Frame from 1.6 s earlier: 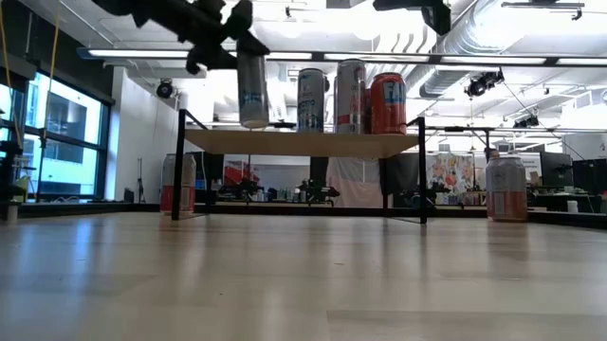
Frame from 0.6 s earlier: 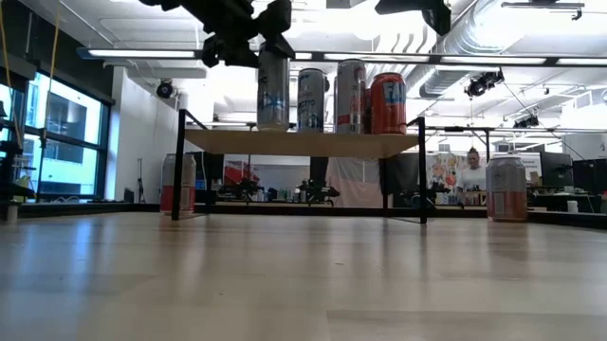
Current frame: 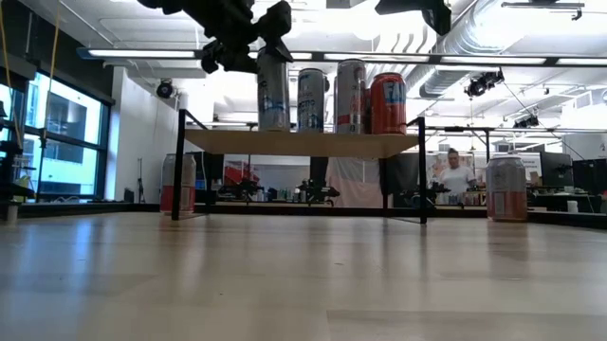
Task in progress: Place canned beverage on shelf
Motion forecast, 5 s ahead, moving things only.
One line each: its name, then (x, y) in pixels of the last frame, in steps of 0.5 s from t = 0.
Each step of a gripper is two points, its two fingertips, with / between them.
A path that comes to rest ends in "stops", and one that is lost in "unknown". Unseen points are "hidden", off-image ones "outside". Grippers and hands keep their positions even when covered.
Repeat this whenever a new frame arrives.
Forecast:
tall silver and blue can: (273, 92) (272, 92) (272, 92) (271, 92) (271, 92) (271, 92) (271, 92) (271, 92) (272, 91) (280, 82) (307, 74)
robot's left gripper: (266, 70)/(286, 60) (264, 70)/(289, 58) (264, 67)/(296, 58) (263, 64)/(294, 55) (254, 38)/(275, 15) (242, 44)/(253, 29) (267, 77)/(263, 54) (285, 80)/(274, 53) (287, 78)/(281, 62) (290, 68)/(293, 55) (311, 60)/(320, 50)

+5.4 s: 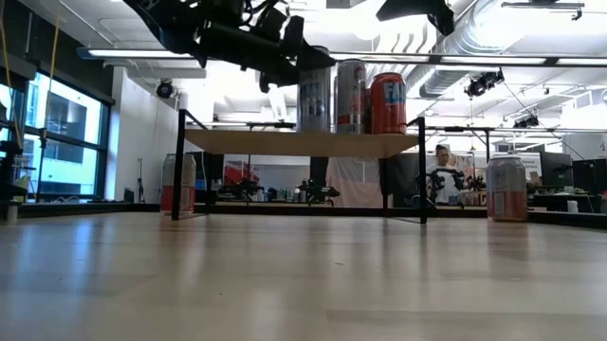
robot's left gripper: (318, 76)/(328, 65) (316, 78)/(328, 69) (314, 78)/(327, 68) (309, 72)/(328, 56) (292, 14)/outside (302, 27)/outside (314, 41)/(314, 40) (317, 86)/(317, 86) (309, 94)/(309, 94) (311, 89)/(311, 89) (325, 87)/(325, 87)
robot's right gripper: (378, 20)/(378, 20) (378, 20)/(378, 20) (378, 20)/(378, 20) (378, 19)/(378, 20) (377, 19)/(377, 19) (378, 19)/(378, 20) (403, 48)/(403, 48) (434, 56)/(434, 56) (437, 75)/(437, 75) (431, 70)/(431, 70) (431, 70)/(431, 70)

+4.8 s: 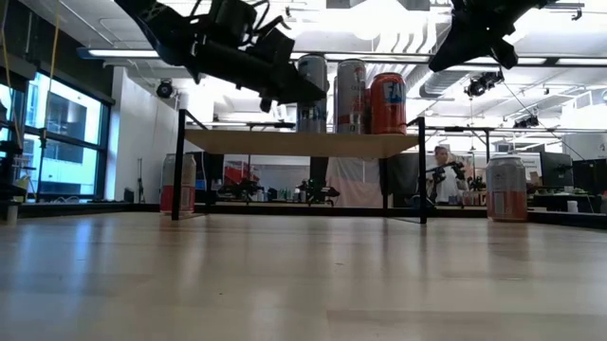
robot's left gripper: (322, 96)/(322, 96) (310, 61)/(310, 61) outside outside outside stops
robot's right gripper: (431, 70)/(431, 70) (430, 69)/(430, 69) outside outside outside outside outside outside/(431, 5) (464, 104)/(501, 100) (480, 151)/(523, 147) (484, 171)/(527, 170)

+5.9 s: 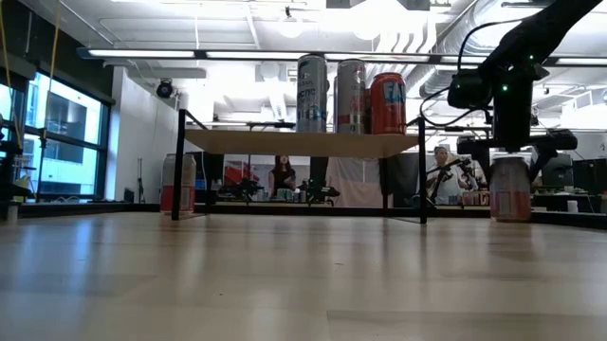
white and orange can: (510, 189) (494, 142) (432, 0) hidden (317, 0) (305, 0) (289, 1) (285, 0) (284, 0) (271, 5) (242, 11)
robot's left gripper: outside outside outside outside outside outside outside outside outside (300, 12)/outside (239, 14)/outside
robot's right gripper: (489, 183)/(526, 184) (475, 138)/(504, 142) outside outside outside outside outside outside outside outside outside

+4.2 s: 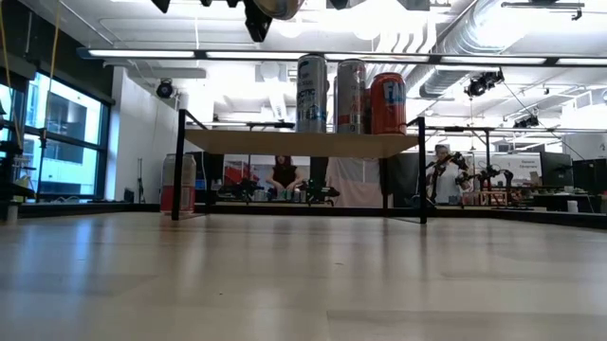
white and orange can: (284, 0) (263, 9) (228, 13) (233, 41) (238, 69) (243, 97) stops
robot's left gripper: outside (279, 18)/outside (235, 23)/(241, 7) (243, 70)/(258, 61) (236, 108)/(257, 103) (239, 111)/(264, 107) (239, 108)/(265, 106) (239, 92)/(267, 85) (230, 65)/(260, 50) (226, 7)/outside (220, 5)/outside
robot's right gripper: outside outside outside outside outside outside outside outside outside outside outside/(360, 2)

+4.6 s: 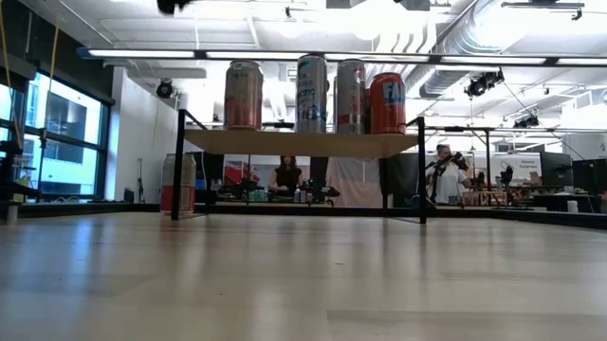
white and orange can: (243, 97) (243, 97) (243, 97) (246, 98) (253, 101) (261, 105) (273, 108) (278, 110) stops
robot's left gripper: outside (217, 19)/(221, 11) (223, 78)/(223, 78) (235, 98)/(235, 98) (240, 111)/(240, 111) (248, 100)/(248, 100) (265, 112)/(265, 112) (262, 110)/(262, 110) (214, 16)/(215, 14) (189, 30)/(203, 16) (162, 94)/(175, 86)
robot's right gripper: outside outside/(367, 10) outside/(371, 17) stops

